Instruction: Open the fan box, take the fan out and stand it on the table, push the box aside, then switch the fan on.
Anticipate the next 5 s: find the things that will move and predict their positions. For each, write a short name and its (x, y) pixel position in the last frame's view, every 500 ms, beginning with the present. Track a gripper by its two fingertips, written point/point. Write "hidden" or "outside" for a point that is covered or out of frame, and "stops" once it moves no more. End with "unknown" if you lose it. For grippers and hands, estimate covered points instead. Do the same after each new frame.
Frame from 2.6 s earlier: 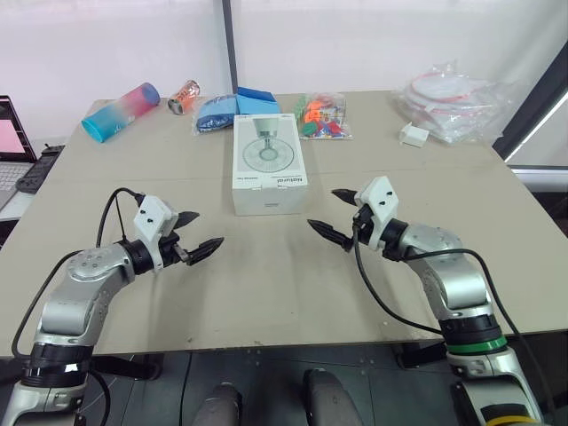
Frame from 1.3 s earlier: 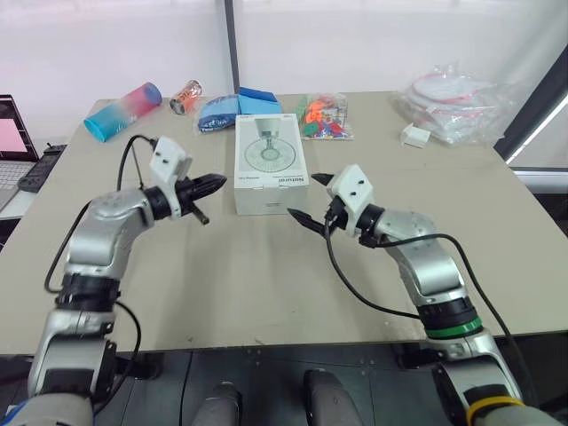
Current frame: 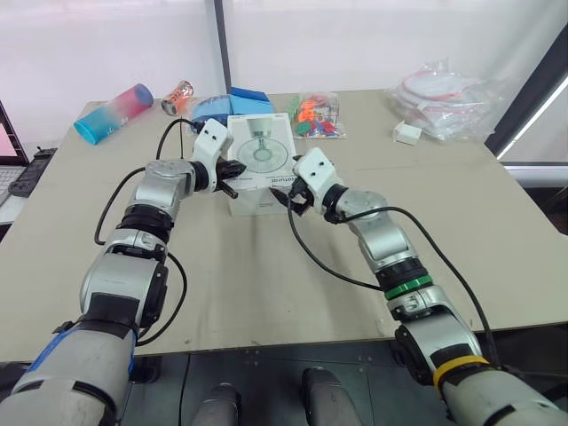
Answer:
left gripper: (245, 165)/(246, 168) (245, 165)/(246, 168) (246, 166)/(247, 169) (246, 167)/(247, 169) (244, 170)/(245, 172) (244, 170)/(245, 172) (242, 169)/(243, 172) (234, 163)/(235, 166) (221, 154)/(222, 156) (223, 155)/(224, 158) (238, 165)/(239, 168)
right gripper: (293, 158)/(269, 187) (289, 158)/(265, 187) (293, 152)/(269, 179) (302, 153)/(280, 178) (298, 193)/(277, 221) (299, 215)/(281, 247) (298, 209)/(278, 238) (289, 197)/(266, 224) (283, 181)/(259, 203) (281, 171)/(256, 192) (277, 176)/(258, 192)

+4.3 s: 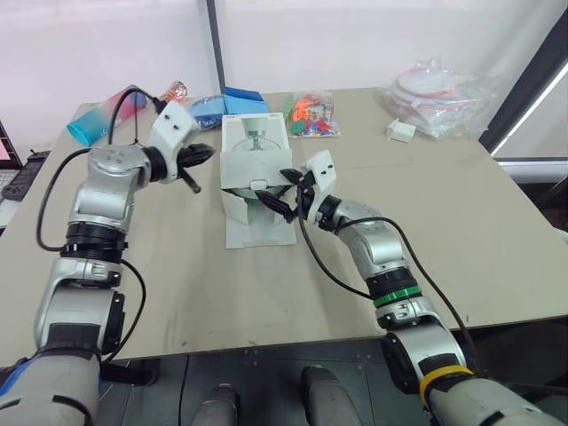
left gripper: (214, 148)/(215, 151) (238, 165)/(239, 168) (238, 165)/(239, 167) (239, 164)/(240, 167) (239, 164)/(240, 166) (239, 163)/(240, 166) (239, 164)/(240, 166) (240, 164)/(240, 167) (238, 165)/(239, 167) (235, 170)/(236, 172) (248, 184)/(248, 186)
right gripper: (280, 171)/(255, 191) (283, 171)/(258, 193) (268, 182)/(257, 191) (259, 194)/(256, 197) (281, 208)/(279, 210) (293, 213)/(291, 216) (292, 206)/(290, 209) (291, 200)/(289, 202) (277, 177)/(276, 180) (271, 168)/(269, 170) (270, 169)/(268, 171)

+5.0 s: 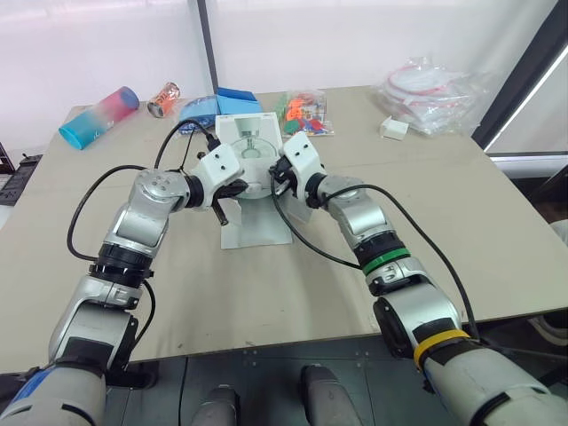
left gripper: (248, 184)/(248, 186) (219, 209)/(221, 212) (217, 201)/(218, 203) (215, 192)/(216, 194) (189, 212)/(190, 214) (167, 280)/(170, 281) (210, 267)/(222, 267) (233, 241)/(240, 241) (255, 215)/(257, 215) (253, 214)/(256, 215) (257, 207)/(259, 207)
right gripper: (270, 169)/(268, 171) (267, 170)/(265, 172) (266, 172)/(264, 174) (265, 174)/(263, 177) (265, 175)/(263, 178) (271, 173)/(269, 175) (275, 170)/(273, 173) (285, 166)/(283, 169) (296, 162)/(294, 165) (277, 154)/(275, 156) (275, 166)/(273, 169)

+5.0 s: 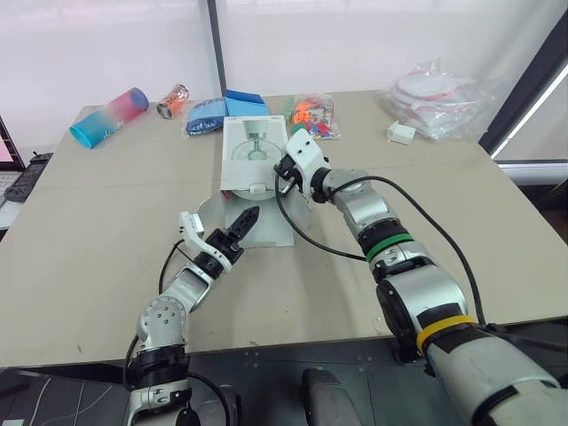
left gripper: (257, 207)/(259, 207) (263, 196)/(265, 198) (269, 191)/(272, 193) (270, 184)/(273, 187) (271, 188)/(273, 191) (271, 183)/(273, 186) (271, 180)/(273, 185) (270, 180)/(272, 185) (265, 197)/(269, 200) (264, 197)/(267, 201) (261, 192)/(264, 197)
right gripper: (275, 166)/(273, 169) (279, 164)/(277, 167) (285, 162)/(283, 165) (286, 162)/(284, 165) (285, 163)/(283, 166) (286, 163)/(284, 166) (287, 163)/(285, 166) (287, 163)/(285, 166) (283, 165)/(281, 167) (280, 165)/(278, 168) (278, 165)/(276, 168)

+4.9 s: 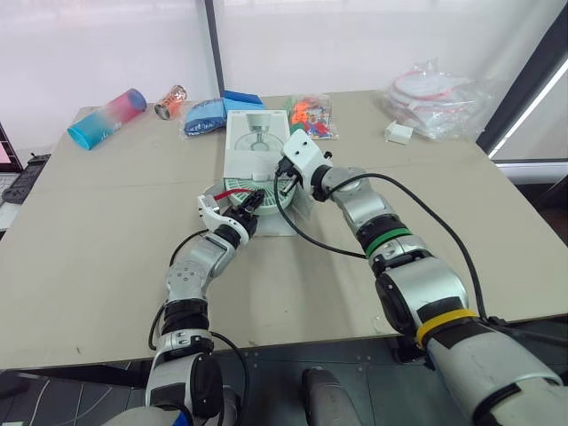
mint green desk fan: (258, 178) (257, 189) (253, 197) (250, 204) (256, 207) (256, 216) (254, 229) (251, 247) (242, 255) stops
left gripper: (262, 189)/(264, 194) (257, 203)/(260, 206) (250, 210)/(252, 213) (241, 215)/(241, 221) (227, 205)/(228, 211) (227, 218)/(228, 223) (227, 239)/(229, 243) (228, 270)/(231, 272) (224, 246)/(227, 248) (217, 241)/(219, 244) (204, 256)/(207, 259)
right gripper: (279, 165)/(277, 168) (276, 167)/(274, 170) (275, 168)/(273, 171) (273, 170)/(272, 172) (272, 170)/(270, 172) (272, 170)/(270, 173) (277, 163)/(271, 171) (290, 146)/(274, 166) (293, 150)/(276, 174) (294, 157)/(277, 182) (304, 183)/(290, 211)

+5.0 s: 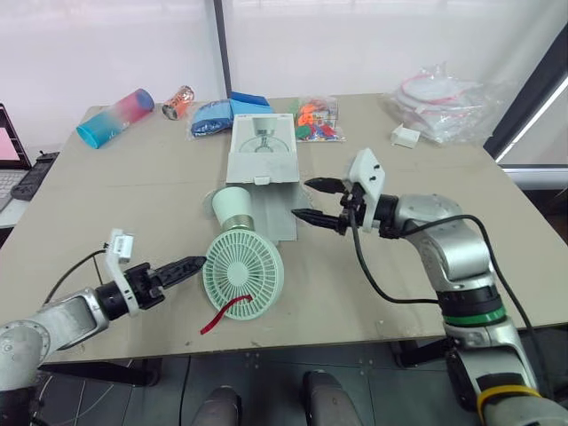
mint green desk fan: (241, 256) (241, 256) (239, 256) (239, 256) (239, 256) (247, 253) (255, 250) (257, 249) (259, 249) stops
left gripper: (204, 256)/(207, 259) (179, 250)/(195, 274) (168, 246)/(189, 285) (163, 256)/(182, 295) (168, 259)/(187, 299) (172, 258)/(192, 299) (175, 255)/(194, 296) (177, 251)/(196, 292) (179, 246)/(198, 287) (181, 239)/(199, 281) (203, 247)/(205, 286)
right gripper: (304, 183)/(290, 211) (295, 197)/(285, 231) (289, 211)/(282, 246) (279, 217)/(273, 251) (266, 225)/(261, 258) (270, 225)/(264, 257) (283, 226)/(276, 258) (301, 230)/(296, 264) (320, 235)/(316, 270) (327, 242)/(322, 282) (332, 252)/(329, 297)

